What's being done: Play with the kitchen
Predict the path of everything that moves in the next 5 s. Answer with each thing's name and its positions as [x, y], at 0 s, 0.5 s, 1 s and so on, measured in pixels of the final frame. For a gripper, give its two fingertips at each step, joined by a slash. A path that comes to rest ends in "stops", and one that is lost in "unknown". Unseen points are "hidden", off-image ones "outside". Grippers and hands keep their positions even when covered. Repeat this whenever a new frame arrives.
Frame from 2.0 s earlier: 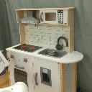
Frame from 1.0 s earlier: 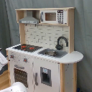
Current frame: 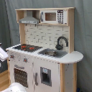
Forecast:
gripper: [1, 44]/[8, 50] [2, 39]/[8, 45] [6, 43]/[12, 49] [10, 49]/[16, 54] [15, 54]/[21, 60] [19, 57]/[24, 63] [21, 57]/[26, 63] [21, 57]/[26, 63] [24, 58]/[29, 64] [24, 57]/[28, 64] [24, 57]/[29, 64]

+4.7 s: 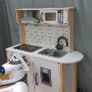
gripper: [24, 58]/[29, 64] [24, 57]/[28, 64] [26, 60]/[26, 60] [26, 60]/[26, 60] [26, 60]/[26, 60] [26, 60]/[26, 60] [26, 60]/[26, 60] [26, 60]/[26, 60] [25, 60]/[25, 60] [26, 60]/[26, 60] [23, 59]/[29, 60]

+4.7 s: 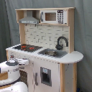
gripper: [26, 60]/[26, 60] [23, 59]/[29, 60] [23, 59]/[29, 61] [21, 59]/[26, 62] [17, 60]/[22, 64] [13, 62]/[19, 66] [10, 63]/[16, 67] [11, 64]/[16, 69] [10, 64]/[15, 71] [10, 64]/[14, 71] [10, 63]/[14, 70]

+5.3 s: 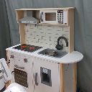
white oven door with window: [21, 78] [21, 78] [21, 78] [21, 78] [21, 78] [21, 78] [21, 78] [21, 78] [21, 78] [20, 78] [18, 79]
gripper: [10, 63]/[13, 70] [10, 62]/[13, 70] [11, 62]/[13, 71] [13, 64]/[14, 72] [15, 66]/[16, 74] [17, 66]/[17, 73] [22, 65]/[22, 73] [22, 64]/[22, 72] [22, 68]/[22, 68] [21, 68]/[21, 68] [18, 69]/[18, 69]

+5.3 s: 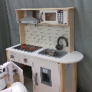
white oven door with window: [17, 79] [14, 80] stops
gripper: [16, 70]/[16, 70] [13, 70]/[13, 70] [12, 71]/[12, 71] [11, 67]/[12, 74] [6, 63]/[8, 71] [2, 58]/[5, 66] [1, 54]/[4, 62] [0, 51]/[4, 60] [0, 49]/[4, 58] outside/[3, 55] outside/[3, 53]

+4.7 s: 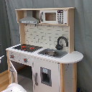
gripper: outside/[3, 55] [0, 44]/[4, 52] [1, 42]/[5, 51] [4, 42]/[7, 51] [7, 44]/[10, 52] [9, 46]/[11, 54] [11, 49]/[12, 55] [12, 52]/[13, 58] [14, 56]/[15, 61] [16, 58]/[17, 63] [17, 60]/[19, 64]

